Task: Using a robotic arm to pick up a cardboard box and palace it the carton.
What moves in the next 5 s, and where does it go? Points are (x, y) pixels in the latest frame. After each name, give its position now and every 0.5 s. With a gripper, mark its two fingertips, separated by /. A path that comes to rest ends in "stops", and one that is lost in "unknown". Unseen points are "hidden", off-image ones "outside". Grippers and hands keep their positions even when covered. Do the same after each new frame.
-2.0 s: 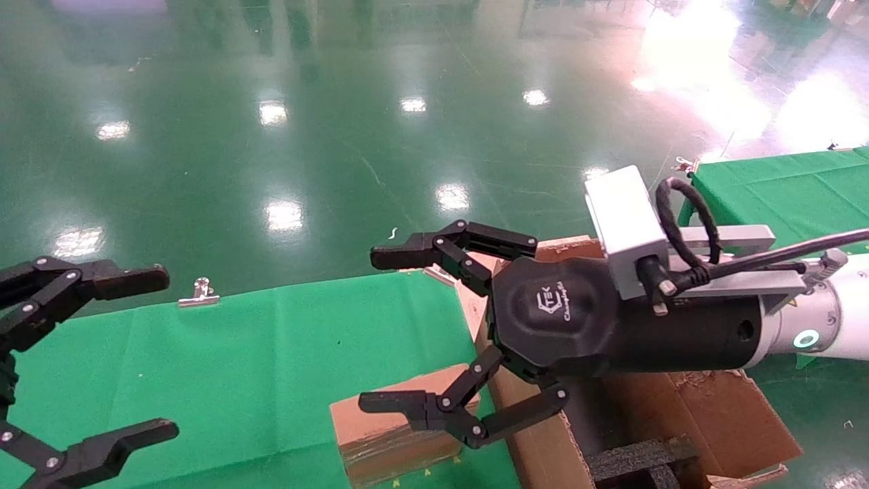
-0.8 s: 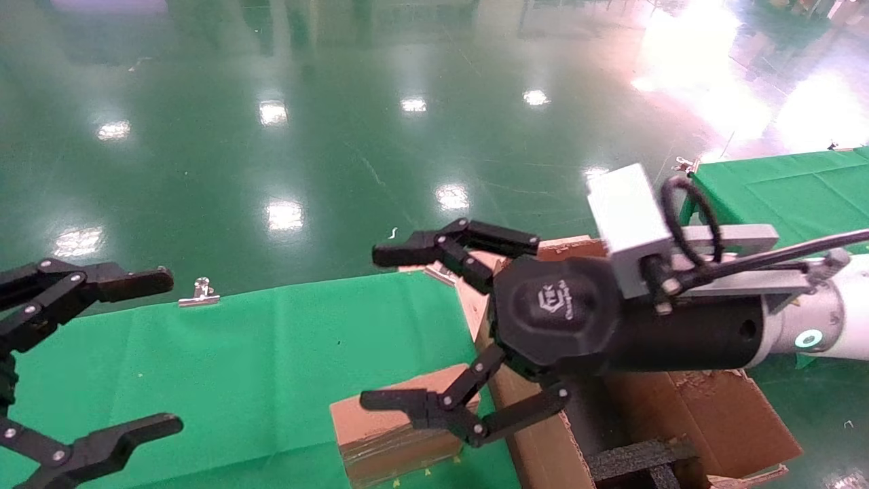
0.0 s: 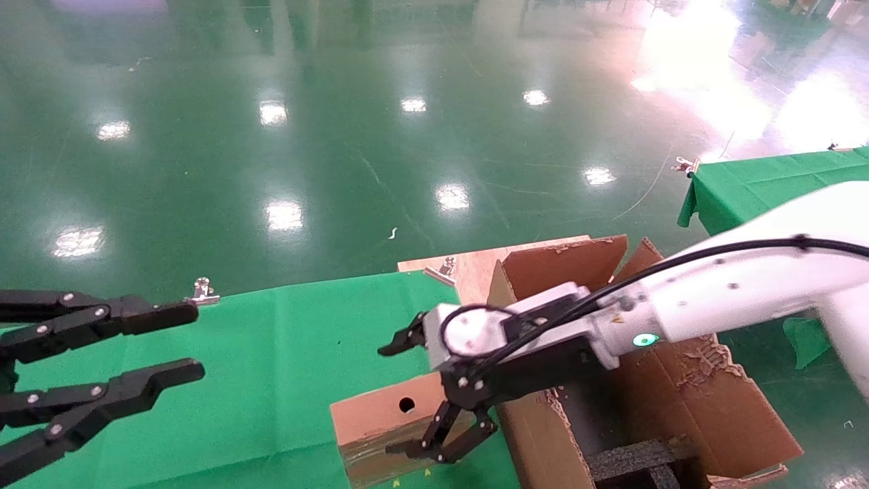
small brown cardboard box: (405, 425) (405, 425) (405, 425) (405, 425) (404, 418) (401, 378) (394, 303) (466, 256) (573, 253) (653, 289) (666, 306)
robot's left gripper: (87, 409)/(85, 337) (95, 379)/(94, 360) (95, 374)/(95, 366) (94, 386)/(93, 354) (82, 420)/(79, 330) (61, 450)/(60, 314) (54, 458)/(54, 310) stops
robot's right gripper: (392, 445)/(384, 366) (413, 450)/(395, 383) (419, 441)/(396, 378) (416, 438)/(395, 383) (407, 429)/(395, 395) (395, 377)/(389, 360) (397, 286)/(391, 268) (462, 257)/(457, 240) (599, 253)/(597, 237) (676, 290)/(675, 276) (674, 297)/(675, 284)

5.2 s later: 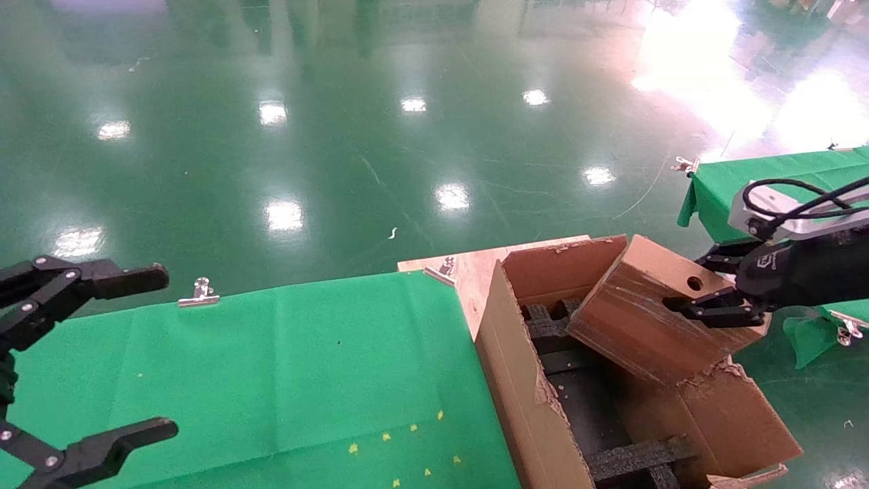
small brown cardboard box: (664, 311) (667, 319) (669, 327) (682, 347) (679, 363) (668, 370) (656, 374) (650, 381) (648, 384) (642, 388) (632, 392)
robot's right gripper: (671, 299)/(674, 288) (676, 295)/(683, 290) (681, 301)/(690, 298) (685, 323)/(695, 321) (679, 346)/(688, 344) (668, 354)/(677, 352) (654, 358)/(662, 356) (644, 371)/(652, 369) (639, 376)/(648, 373) (637, 369)/(655, 364) (629, 339)/(662, 329)

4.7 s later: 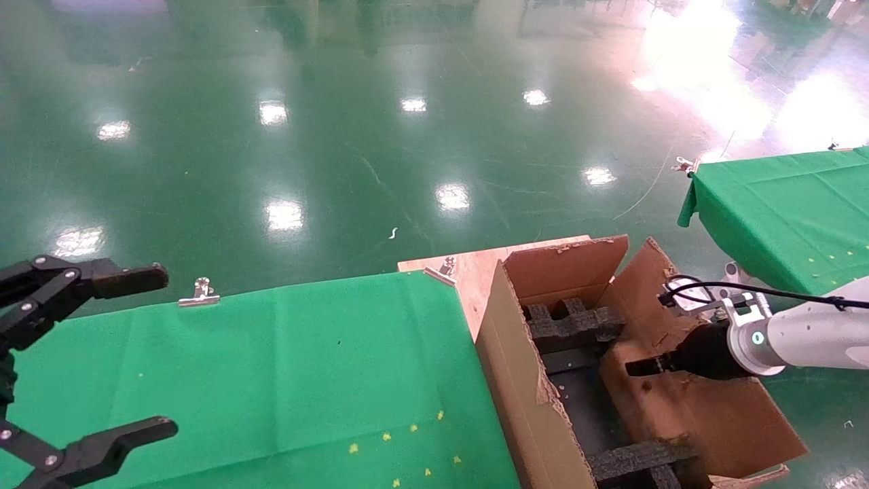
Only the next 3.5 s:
robot's right gripper: (636, 363)/(660, 356) (615, 306)/(650, 294) (550, 240)/(587, 220) (527, 239)/(562, 217) (465, 261)/(496, 230) (407, 291)/(433, 242) (372, 330)/(390, 254) (372, 380)/(379, 268)

